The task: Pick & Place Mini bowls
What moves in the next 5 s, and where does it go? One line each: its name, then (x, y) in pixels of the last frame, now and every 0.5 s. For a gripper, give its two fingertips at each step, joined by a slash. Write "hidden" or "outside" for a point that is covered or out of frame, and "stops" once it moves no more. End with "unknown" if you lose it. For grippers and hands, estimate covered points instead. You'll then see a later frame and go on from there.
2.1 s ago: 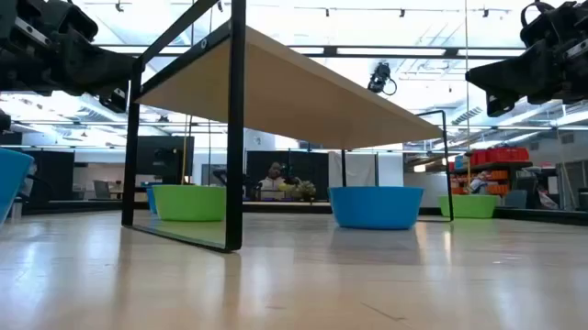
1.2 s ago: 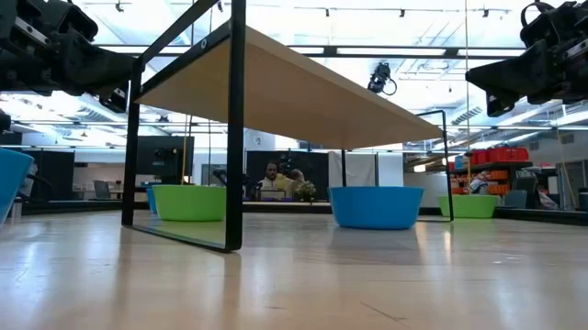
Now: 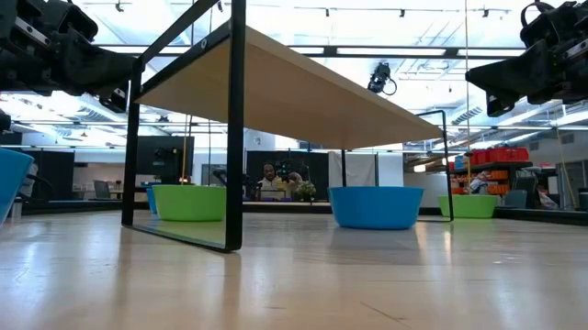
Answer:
robot's right gripper: (470, 73)/(467, 76) (470, 73)/(467, 76) (470, 73)/(467, 76) (470, 73)/(467, 76) (469, 40)/(466, 43) outside outside outside outside outside outside

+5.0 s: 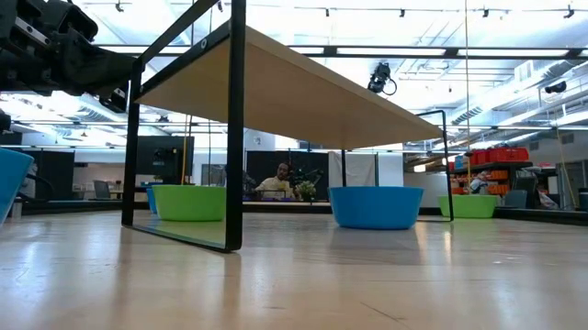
robot's right gripper: outside outside outside outside outside outside outside outside outside (426, 0)/(426, 0) (426, 1)/(426, 1)

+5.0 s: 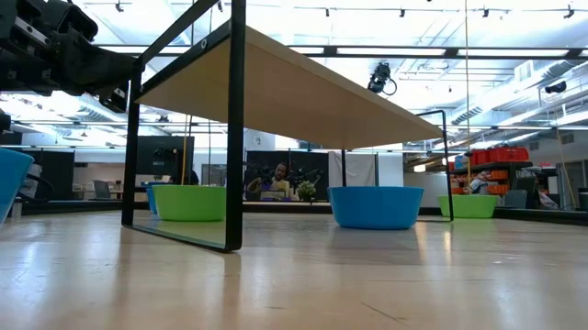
robot's right gripper: (426, 1)/(426, 1) (426, 1)/(426, 1) (426, 1)/(426, 1) (426, 1)/(426, 1) outside outside outside outside outside (389, 41)/(389, 41) (408, 90)/(408, 90)

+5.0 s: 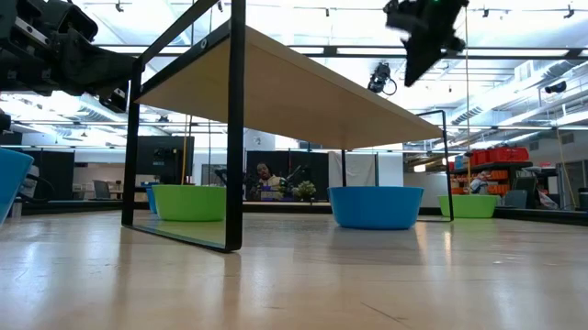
robot's right gripper: (408, 90)/(408, 90) (435, 122)/(435, 122) (451, 137)/(451, 137) (446, 146)/(446, 146) (445, 134)/(445, 134) (461, 141)/(461, 141) (469, 144)/(469, 144) (460, 136)/(460, 136) (468, 146)/(468, 146) (470, 154)/(470, 154) (470, 163)/(470, 163)

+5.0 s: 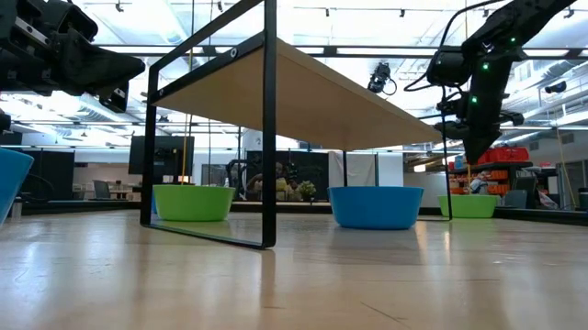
robot's right gripper: (470, 163)/(470, 163) (469, 171)/(469, 171) (466, 179)/(466, 179) (465, 180)/(465, 180) (457, 182)/(462, 177) (459, 189)/(465, 184) (460, 195)/(465, 189) (464, 198)/(469, 192) (467, 197)/(469, 194) (468, 196)/(468, 196) (468, 191)/(468, 191)

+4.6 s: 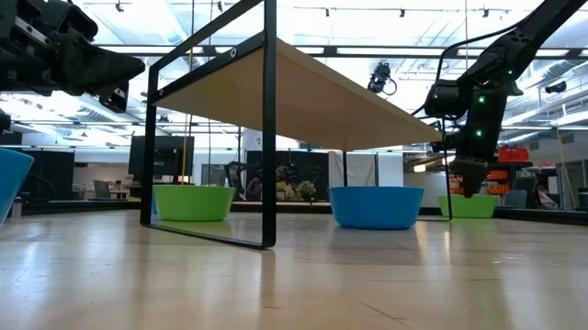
green mini bowl: (468, 206) (468, 206) (468, 206) (468, 206) (468, 206) (469, 206) (472, 206) (476, 206) (478, 202) (478, 194) (473, 172)
robot's right gripper: (468, 197)/(468, 196) (464, 186)/(464, 186) (460, 188)/(464, 186) (459, 197)/(467, 190) (465, 198)/(470, 191) (470, 205)/(474, 198) (471, 204)/(474, 199) (472, 202)/(473, 201) (472, 202)/(472, 202) (472, 194)/(472, 194) (471, 175)/(471, 175)

